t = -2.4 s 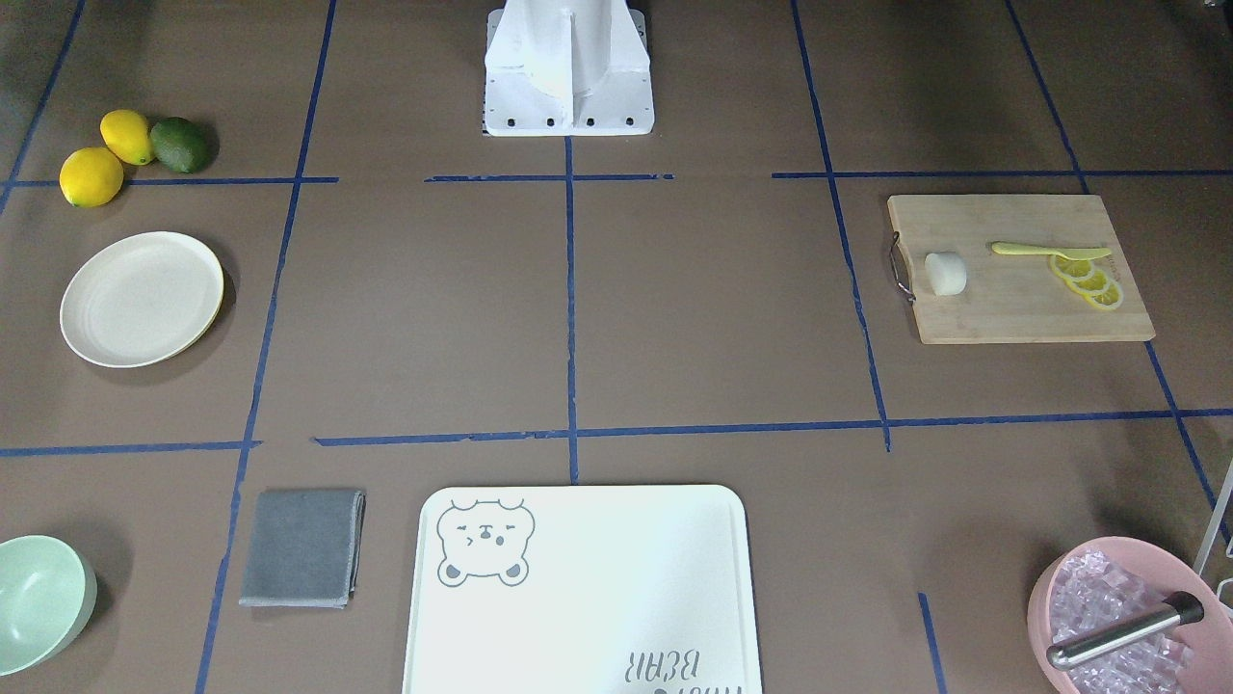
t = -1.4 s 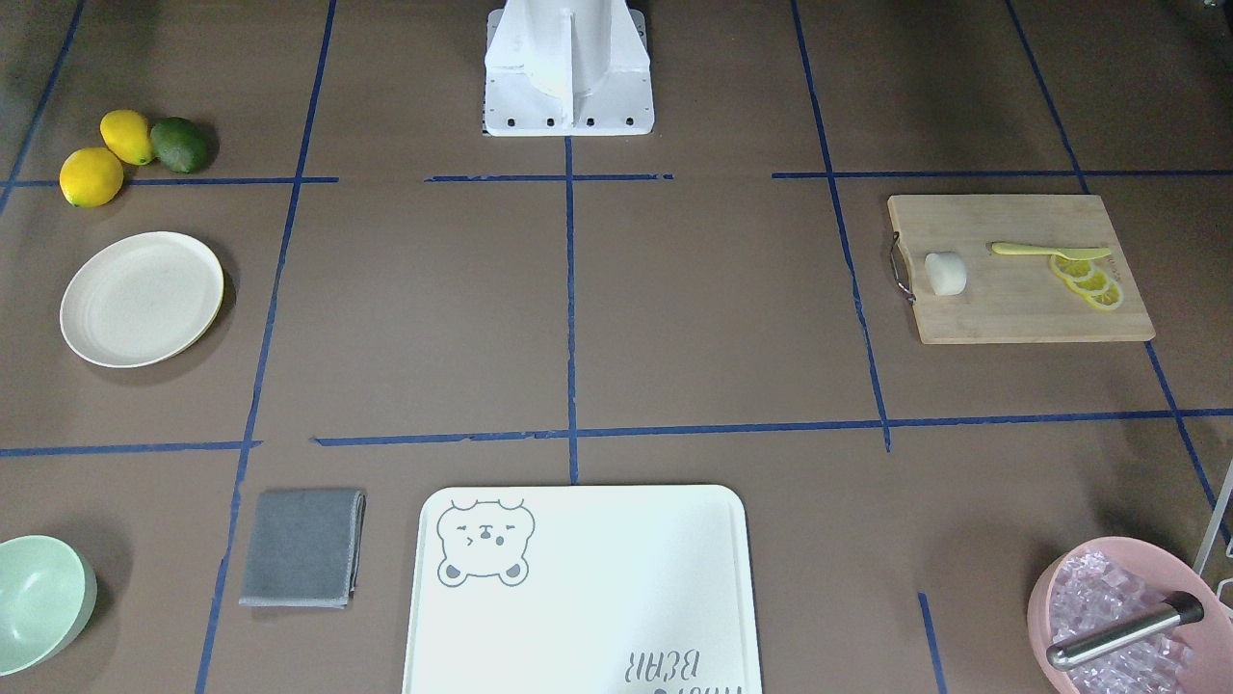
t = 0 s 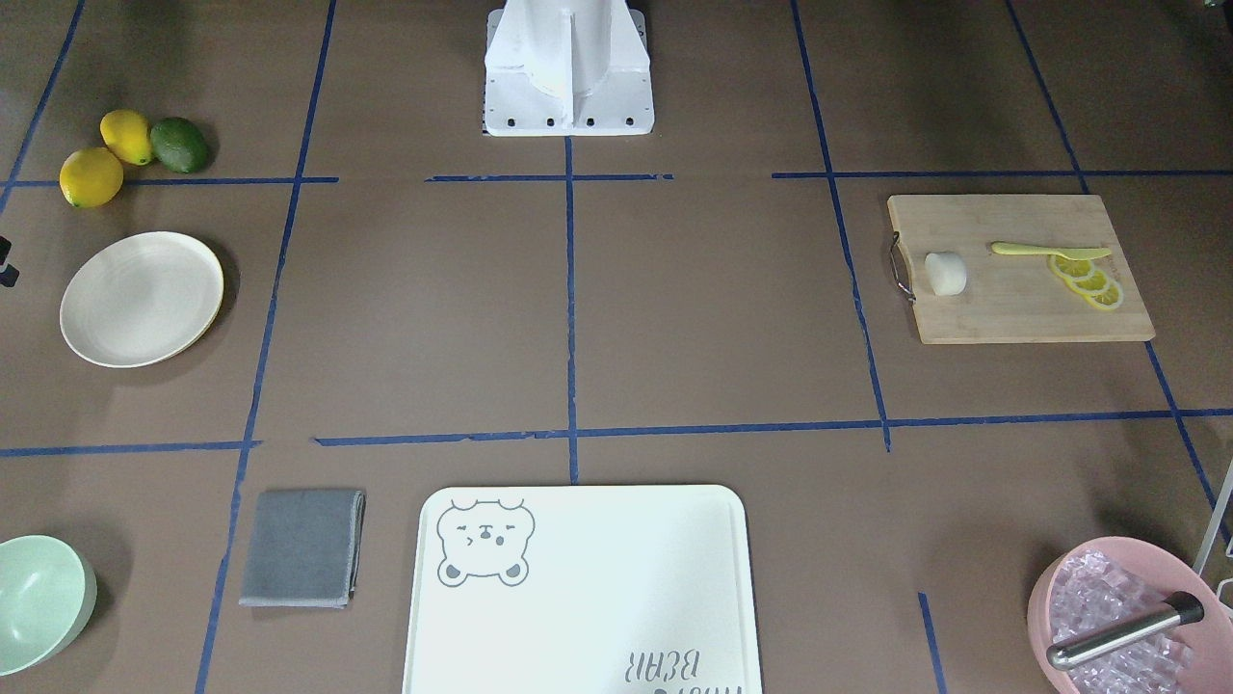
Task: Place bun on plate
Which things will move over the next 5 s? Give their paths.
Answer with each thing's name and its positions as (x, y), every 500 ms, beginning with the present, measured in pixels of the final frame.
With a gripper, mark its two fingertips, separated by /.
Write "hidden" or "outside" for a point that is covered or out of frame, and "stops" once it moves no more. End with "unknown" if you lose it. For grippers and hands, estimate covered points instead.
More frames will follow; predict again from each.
round white plate: (141, 299) (141, 299) (141, 299) (141, 299) (141, 299) (156, 293) (238, 297) (348, 306) (459, 315) (534, 303) (572, 296)
robot's right gripper: (15, 283)/outside (71, 293)/outside (91, 297)/(20, 296) (101, 295)/(33, 295) (102, 299)/(54, 298) (94, 299)/(87, 299) (88, 286)/(85, 286) (172, 321)/(169, 321) (379, 314)/(377, 314) (491, 297)/(488, 297) (510, 285)/(505, 285)

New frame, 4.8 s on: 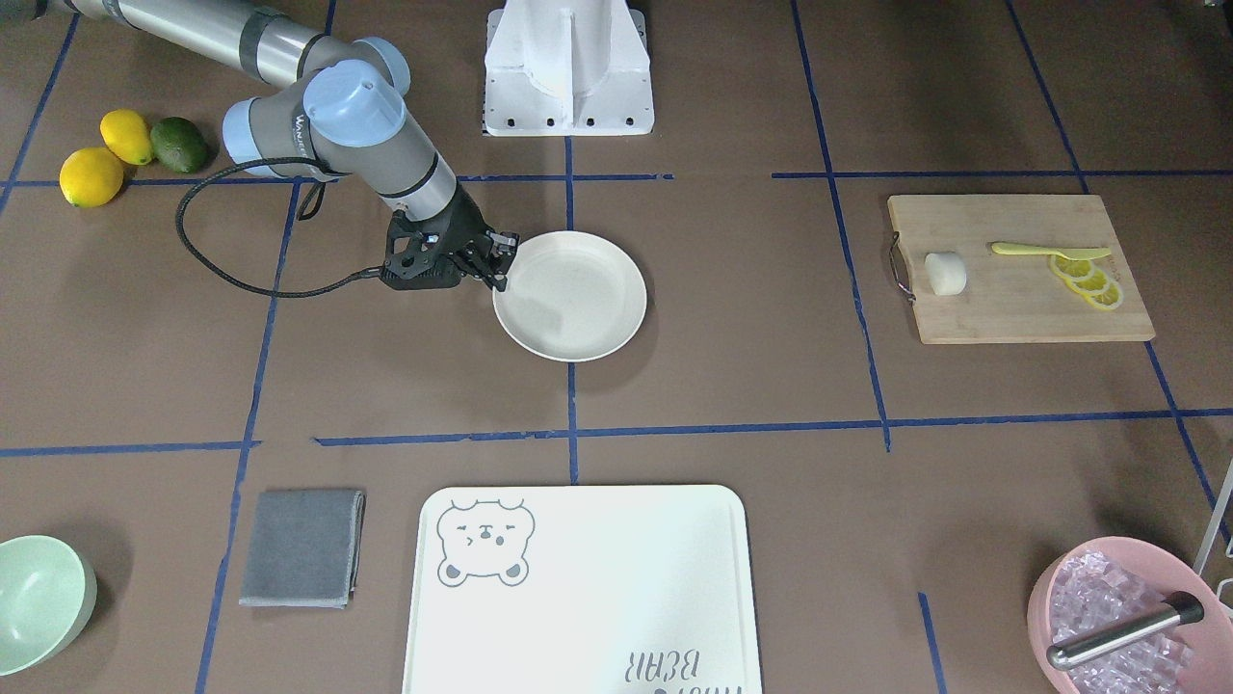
small white bun: (944, 274) (944, 274) (944, 274) (944, 274) (944, 274) (945, 274) (947, 274) (949, 274) (946, 269) (874, 263) (761, 259)
robot's left gripper: outside outside outside/(1205, 256) (1082, 267)/(1019, 274) (992, 266)/(931, 276) (983, 271)/(927, 278) (971, 271)/(920, 277) (960, 269)/(931, 273) (953, 267)/(934, 269) (931, 254)/(912, 257) (814, 250)/(793, 254)
robot's right gripper: (505, 289)/(502, 289) (514, 285)/(497, 286) (519, 283)/(471, 285) (489, 283)/(425, 282) (433, 279)/(359, 282) (407, 273)/(330, 279) (380, 266)/(303, 273) (376, 265)/(299, 272) (373, 265)/(296, 272) (315, 268)/(235, 274) (97, 273)/(6, 285)

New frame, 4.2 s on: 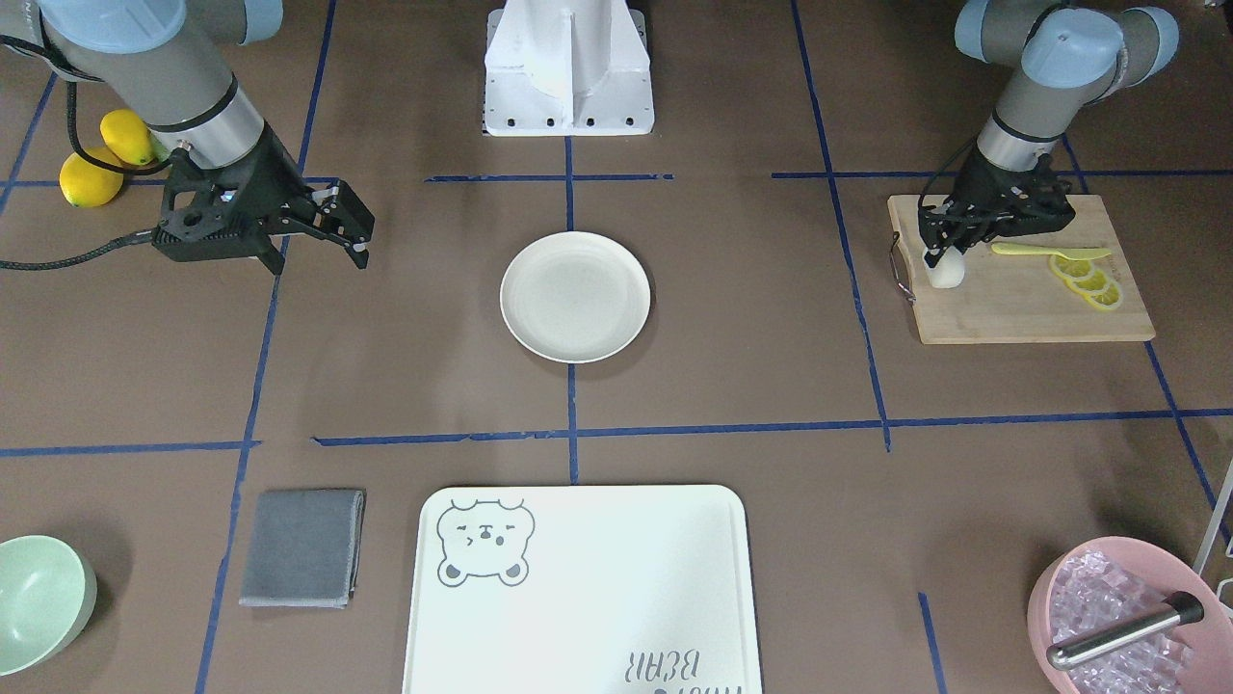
small white bun: (944, 266) (831, 262) (718, 258) (622, 259) (592, 281) (577, 292) stops
robot's left gripper: (950, 264)/(931, 266) (902, 255)/(882, 258) (747, 242)/(726, 246) (623, 253)/(602, 257) (590, 278)/(570, 281) (596, 285)/(558, 290) (608, 276)/(548, 280) (688, 249)/(617, 252) (858, 244)/(779, 241) (1072, 246)/(985, 239) outside
robot's right gripper: (365, 265)/(287, 271) (247, 270)/(163, 279) (7, 267)/outside outside outside outside outside outside outside outside outside

